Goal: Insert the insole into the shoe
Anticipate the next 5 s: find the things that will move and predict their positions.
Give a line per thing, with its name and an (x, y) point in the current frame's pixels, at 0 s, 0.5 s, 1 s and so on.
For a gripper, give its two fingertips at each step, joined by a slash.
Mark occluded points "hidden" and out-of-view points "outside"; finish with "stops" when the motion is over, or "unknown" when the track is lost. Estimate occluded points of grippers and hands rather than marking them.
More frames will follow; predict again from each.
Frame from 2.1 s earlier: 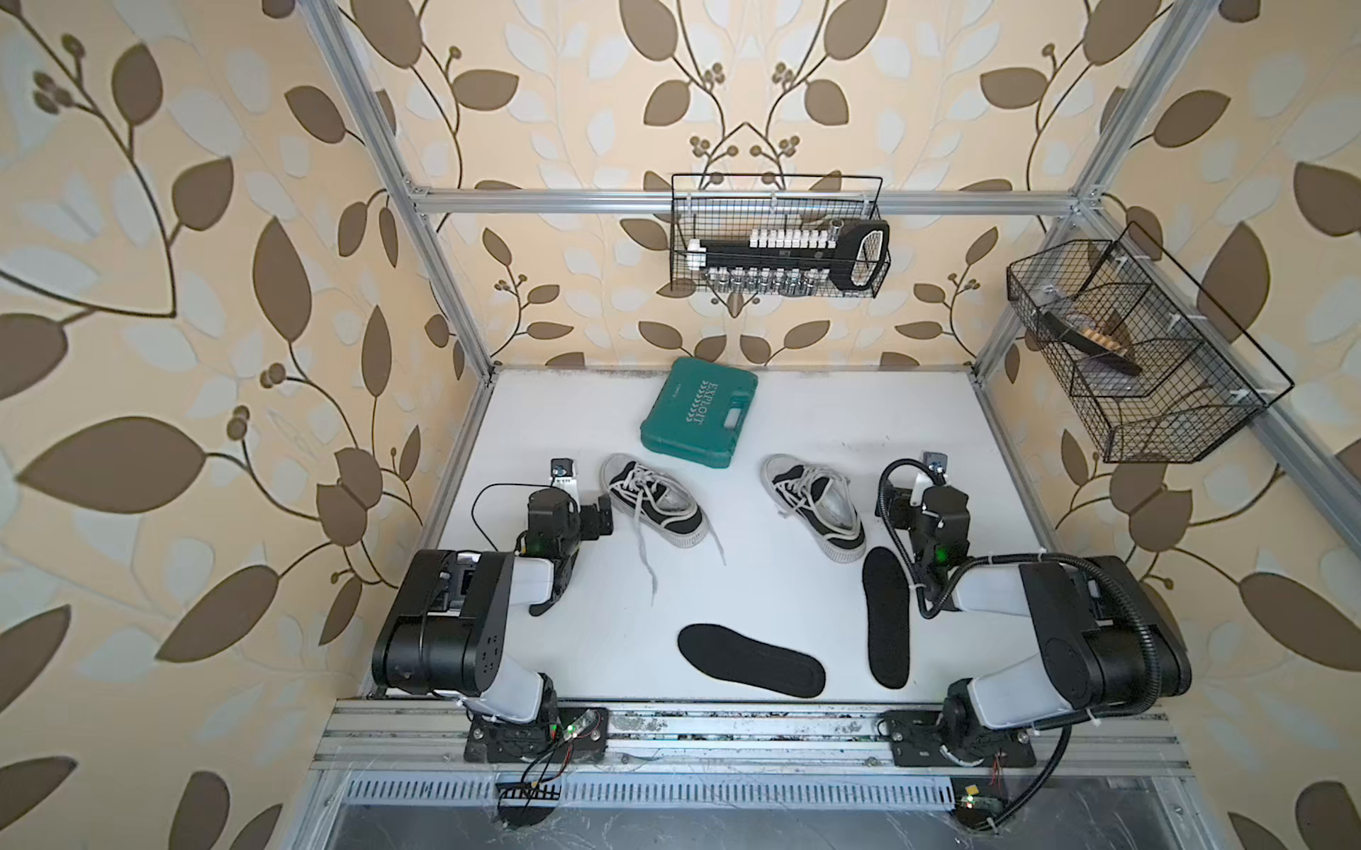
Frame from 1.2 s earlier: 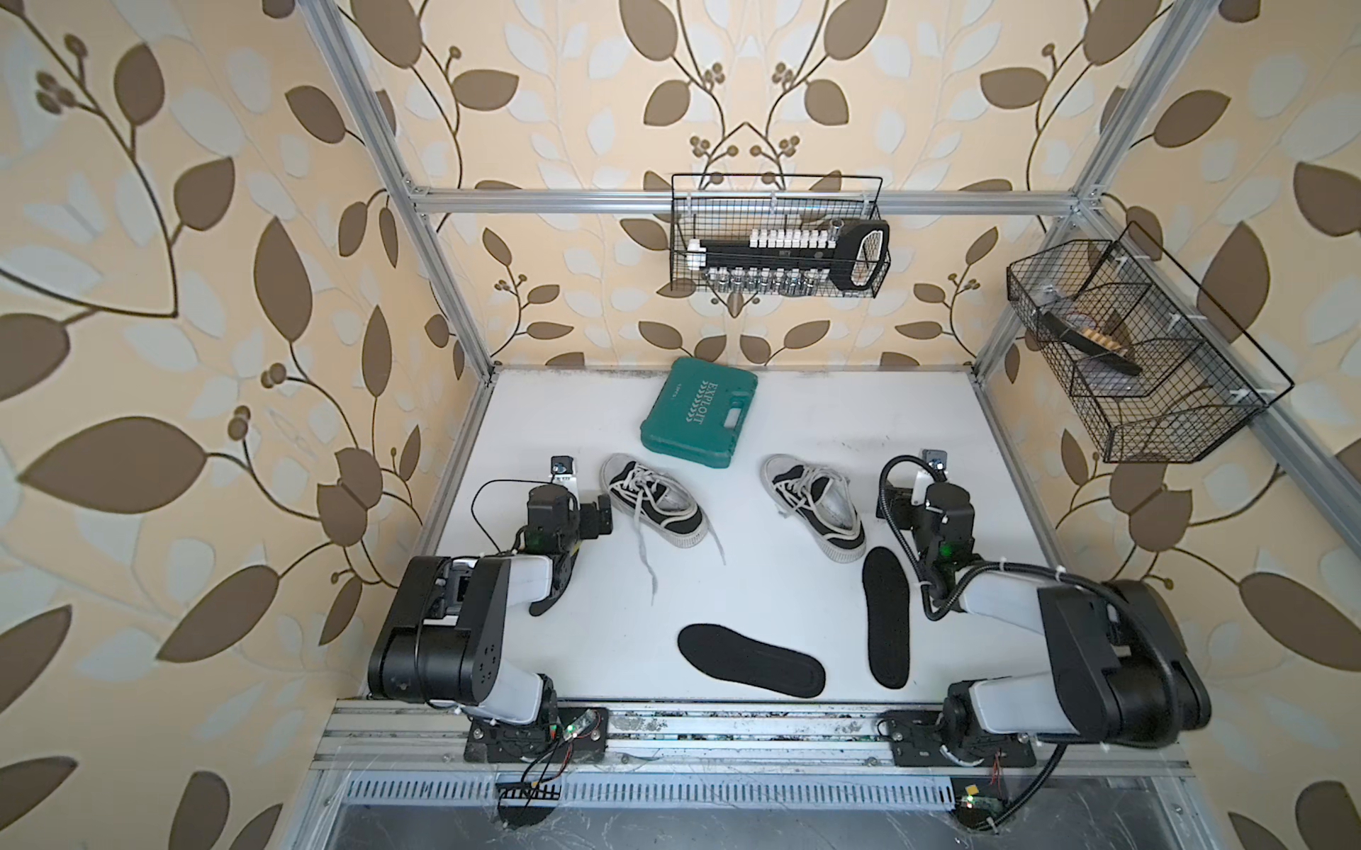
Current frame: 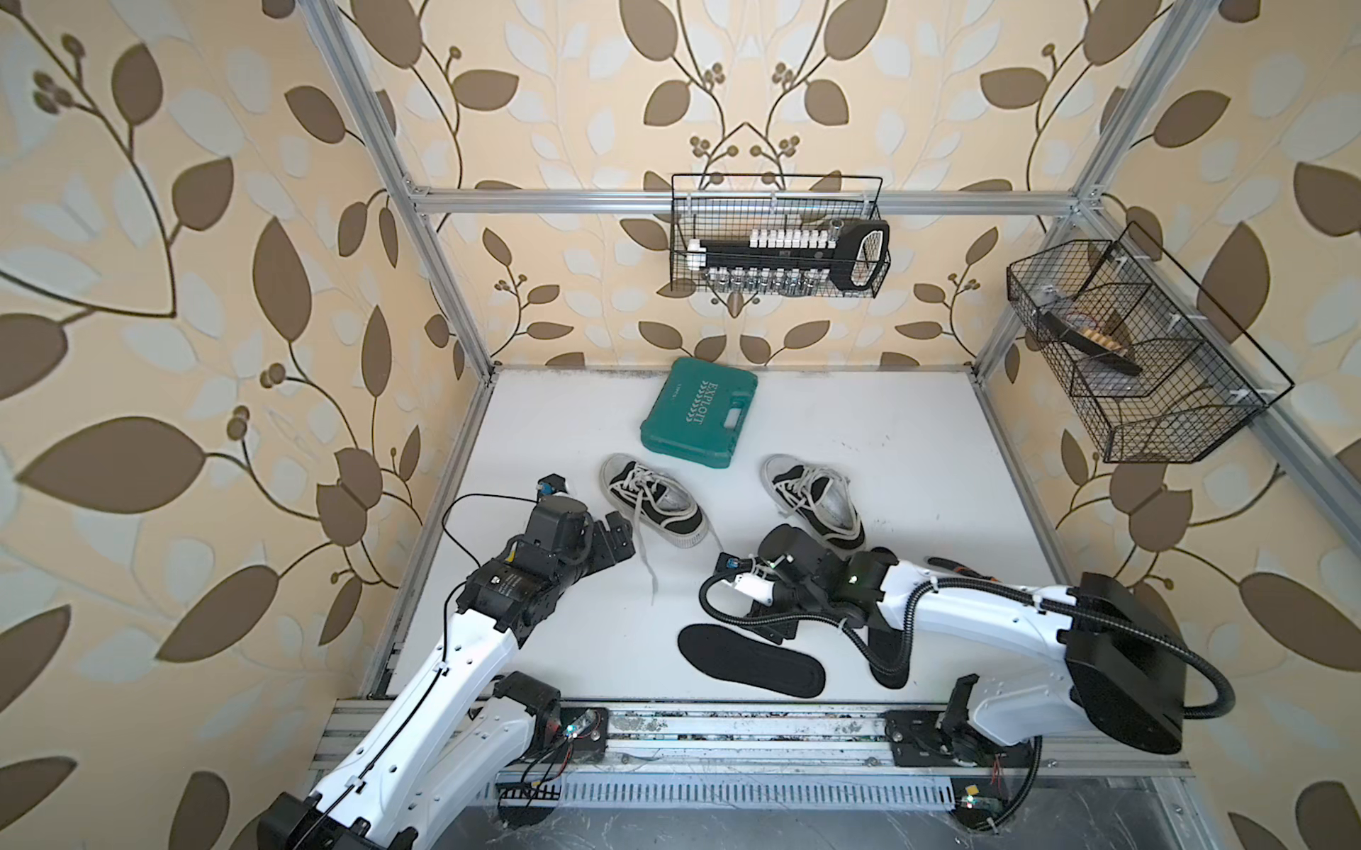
black insole: (751, 661) (751, 661) (751, 661) (752, 658) (753, 654) (753, 654) (753, 654) (753, 654) (755, 647) (756, 625) (753, 592)
left gripper: (625, 525)/(634, 550) (627, 537)/(635, 562) (629, 548)/(636, 574) (630, 549)/(637, 575) (635, 546)/(643, 570) (640, 540)/(650, 561) (639, 541)/(649, 562) (637, 540)/(648, 561) (636, 536)/(650, 555) (637, 531)/(659, 546) (645, 521)/(668, 534)
right gripper: (761, 640)/(778, 623) (746, 646)/(760, 628) (732, 652)/(742, 633) (730, 649)/(742, 631) (736, 643)/(747, 626) (741, 640)/(754, 620) (739, 650)/(750, 626) (738, 654)/(748, 630) (743, 643)/(750, 627) (754, 618)/(761, 607) (763, 585)/(769, 577)

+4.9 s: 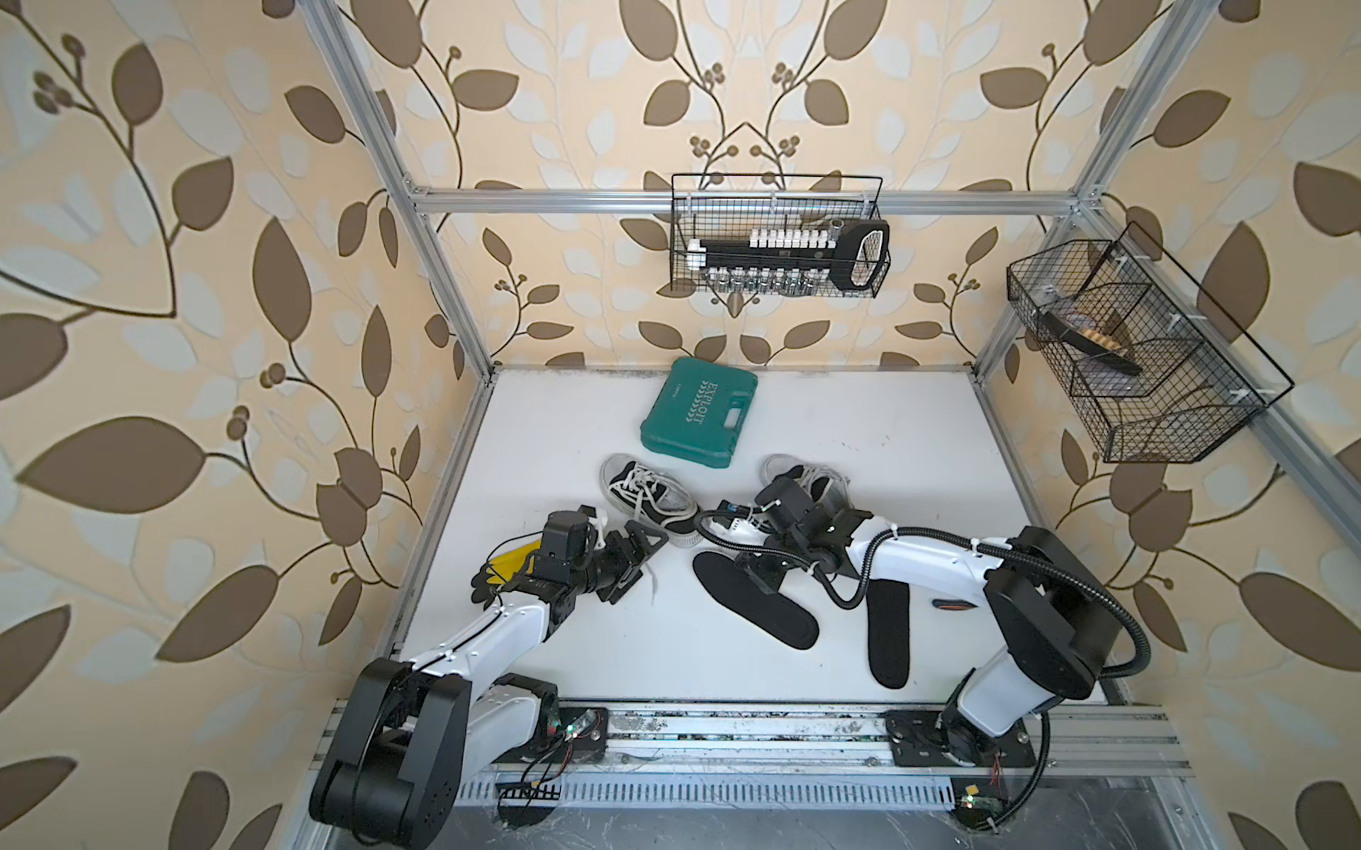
black insole: (755, 599) (746, 572) (732, 538) (720, 542) (713, 539) (708, 536) (706, 535) (705, 534) (707, 532) (721, 525) (774, 525)
left gripper: (640, 527)/(666, 540) (657, 506)/(676, 518) (698, 501)/(702, 514) (704, 488)/(702, 500) (696, 482)/(693, 495) (687, 477)/(683, 490) (685, 476)/(680, 489) (683, 475)/(678, 488) (681, 473)/(675, 488) (682, 470)/(669, 495) (670, 465)/(657, 484)
right gripper: (763, 591)/(770, 582) (761, 569)/(768, 561) (746, 529)/(751, 521) (746, 537)/(737, 517) (731, 557)/(713, 532) (715, 579)/(689, 548) (713, 575)/(684, 548) (713, 566)/(682, 543) (714, 555)/(684, 537) (721, 533)/(711, 521) (768, 521)/(772, 512)

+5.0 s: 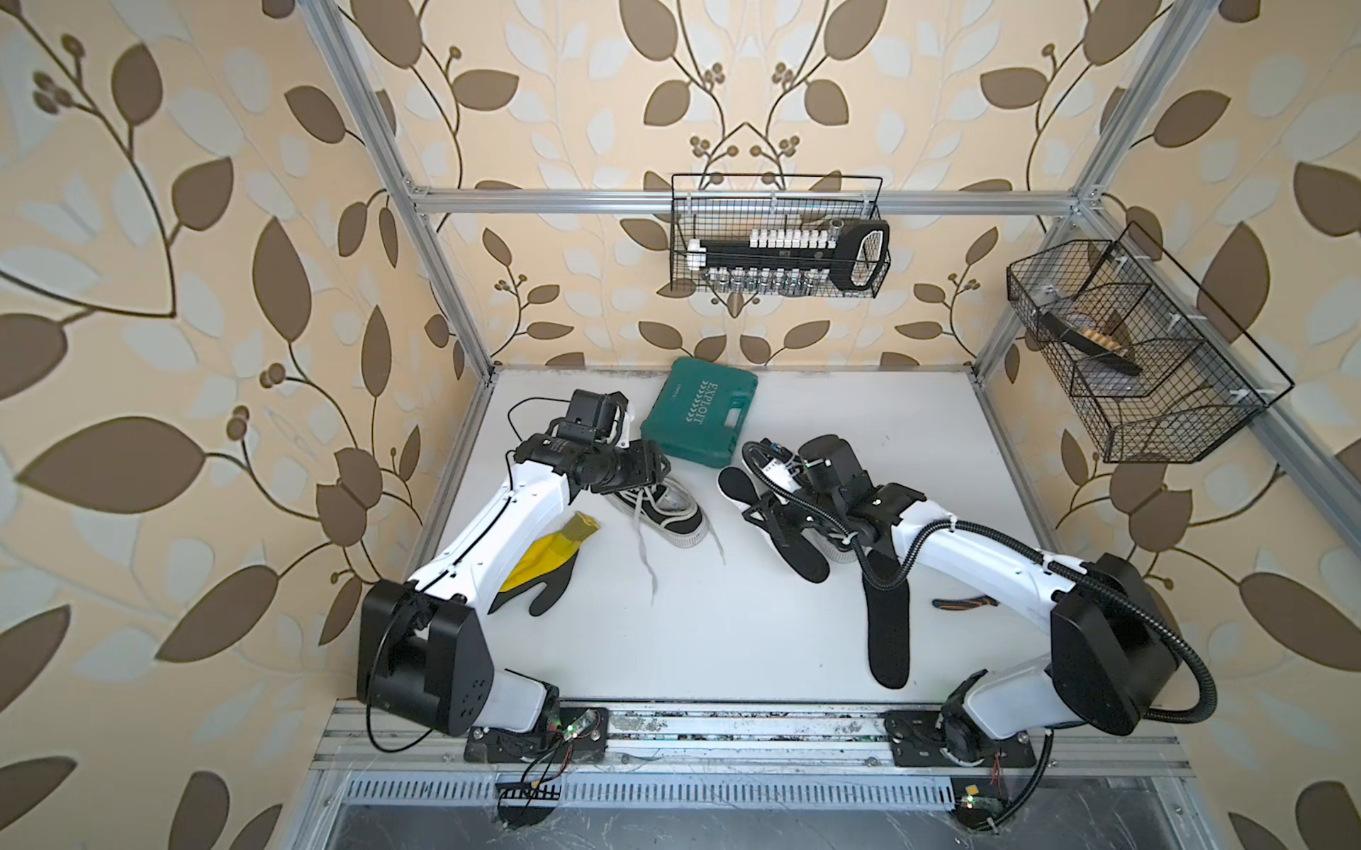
black insole: (774, 525) (806, 516) (814, 512) (814, 508) (814, 508) (814, 506) (818, 506) (829, 510) (841, 514) (799, 512) (775, 520)
black and grey sneaker with white laces: (655, 499) (655, 499) (655, 499) (655, 499) (655, 499) (655, 499) (655, 499) (668, 514) (680, 524) (694, 529) (701, 533)
left gripper: (670, 465)/(657, 484) (674, 478)/(657, 504) (680, 489)/(660, 506) (681, 490)/(662, 506) (684, 497)/(665, 508) (679, 499)/(666, 506) (672, 499)/(666, 504) (671, 501)/(664, 505) (677, 507)/(673, 513) (692, 510)/(690, 516) (697, 512)/(695, 518)
right gripper: (768, 521)/(772, 512) (795, 514)/(802, 506) (806, 507)/(812, 499) (804, 504)/(810, 495) (804, 504)/(810, 495) (804, 502)/(810, 493) (808, 501)/(814, 493) (817, 506)/(823, 497) (826, 508)/(833, 499) (782, 514)/(786, 505) (760, 520)/(765, 512)

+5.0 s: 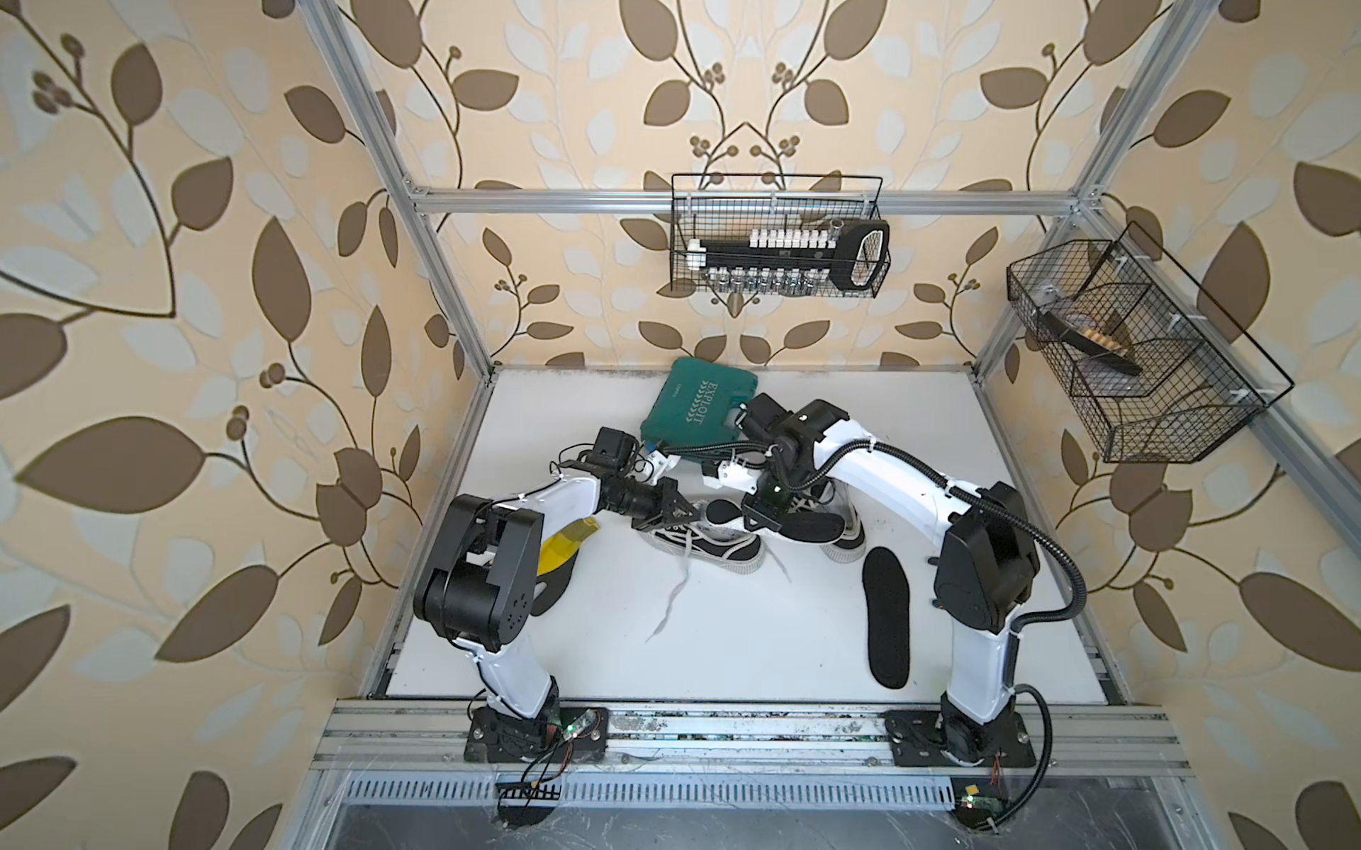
black insole: (774, 521) (768, 523) (764, 527) (758, 529) (753, 532) (753, 533) (753, 535) (748, 534) (741, 533) (734, 531) (725, 529)
right gripper: (759, 521)/(763, 512) (753, 523)/(758, 514) (749, 527)/(753, 518) (743, 529)/(747, 520) (737, 537)/(748, 521) (745, 545)/(757, 526) (754, 553)/(766, 531) (756, 553)/(768, 533) (754, 548)/(764, 533) (751, 543)/(759, 533) (740, 540)/(749, 529)

